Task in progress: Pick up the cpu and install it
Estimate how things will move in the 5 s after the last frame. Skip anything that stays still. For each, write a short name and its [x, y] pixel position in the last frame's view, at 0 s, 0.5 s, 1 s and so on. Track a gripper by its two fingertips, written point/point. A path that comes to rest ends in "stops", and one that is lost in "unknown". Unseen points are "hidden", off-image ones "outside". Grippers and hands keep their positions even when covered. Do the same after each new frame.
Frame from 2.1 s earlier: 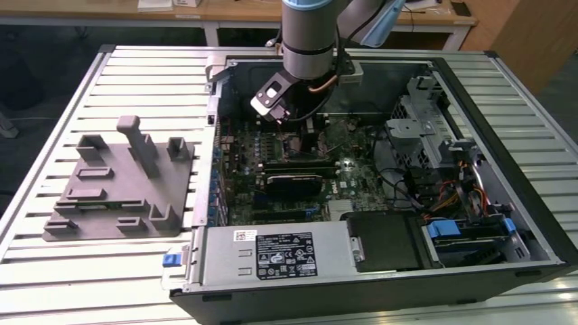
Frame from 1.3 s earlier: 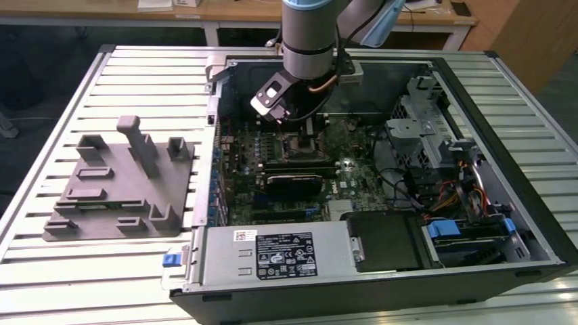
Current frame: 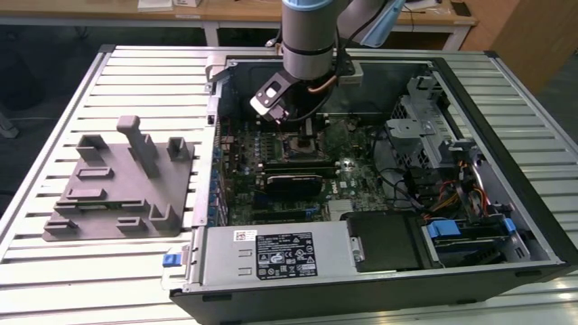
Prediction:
gripper: [303, 148]/[303, 148] [303, 149]/[303, 148] [303, 149]/[303, 148] [303, 149]/[303, 149] [303, 149]/[303, 149] [303, 147]/[303, 146] [304, 143]/[304, 142] [305, 137]/[305, 137] [306, 132]/[306, 132] stops

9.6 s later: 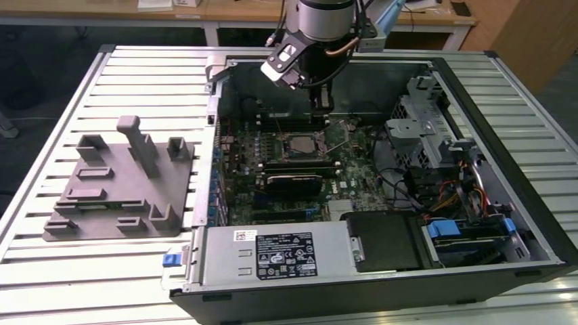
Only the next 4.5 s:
gripper: [316, 127]/[316, 126] [319, 127]/[319, 126] [322, 127]/[322, 126] [325, 127]/[325, 126] [328, 126]/[328, 126] [331, 126]/[330, 126] [333, 126]/[333, 126] [337, 126]/[337, 126] [343, 126]/[343, 126] [348, 126]/[348, 126]

